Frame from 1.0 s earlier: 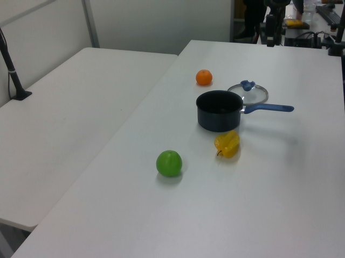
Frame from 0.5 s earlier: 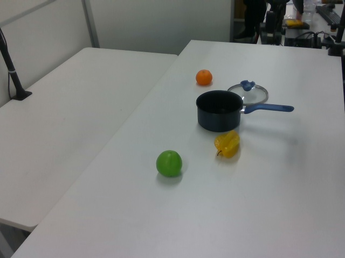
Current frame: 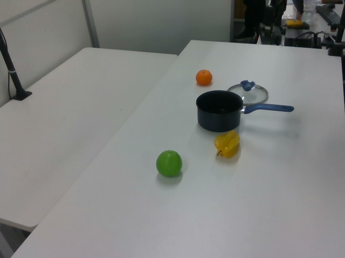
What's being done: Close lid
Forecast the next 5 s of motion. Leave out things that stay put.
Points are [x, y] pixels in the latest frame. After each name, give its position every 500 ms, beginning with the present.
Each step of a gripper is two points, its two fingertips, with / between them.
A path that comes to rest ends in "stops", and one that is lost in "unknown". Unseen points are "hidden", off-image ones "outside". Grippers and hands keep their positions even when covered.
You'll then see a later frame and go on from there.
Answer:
glass lid with blue knob: [248, 94] [248, 94] [248, 94] [248, 94] [248, 94] [248, 94] [248, 90] [242, 85] [230, 84] [222, 90] [219, 98]
gripper: [276, 27]/[267, 37] [262, 52]/[252, 62] [253, 74]/[244, 84] [252, 80]/[246, 90] [252, 81]/[247, 91] [251, 82]/[245, 90] [250, 82]/[246, 89] [249, 68]/[243, 74] [232, 69]/[227, 76] [224, 78]/[220, 86] [220, 87]/[216, 96]

